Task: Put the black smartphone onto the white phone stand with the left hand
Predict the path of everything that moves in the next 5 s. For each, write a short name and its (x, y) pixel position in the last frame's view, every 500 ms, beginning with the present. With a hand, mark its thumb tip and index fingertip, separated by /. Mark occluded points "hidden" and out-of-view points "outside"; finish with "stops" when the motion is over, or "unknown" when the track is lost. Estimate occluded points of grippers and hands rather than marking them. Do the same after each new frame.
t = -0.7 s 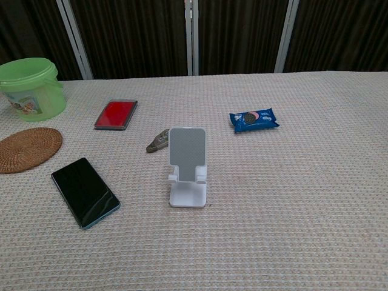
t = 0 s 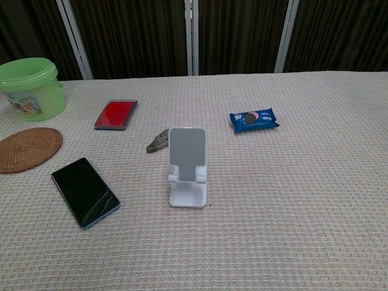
black smartphone: (85, 192) (85, 192) (85, 192) (87, 191) (89, 172) (115, 129) (162, 107) (180, 119) (184, 127) (186, 133) (187, 135)
left robot hand: outside outside (62, 211)/(109, 174) (72, 212)/(115, 179) (75, 193)/(113, 161) (99, 148)/(143, 123) (140, 125)/(195, 117) (158, 142)/(212, 141) (162, 151)/(215, 150) (164, 158)/(226, 156) (163, 136)/(242, 126)

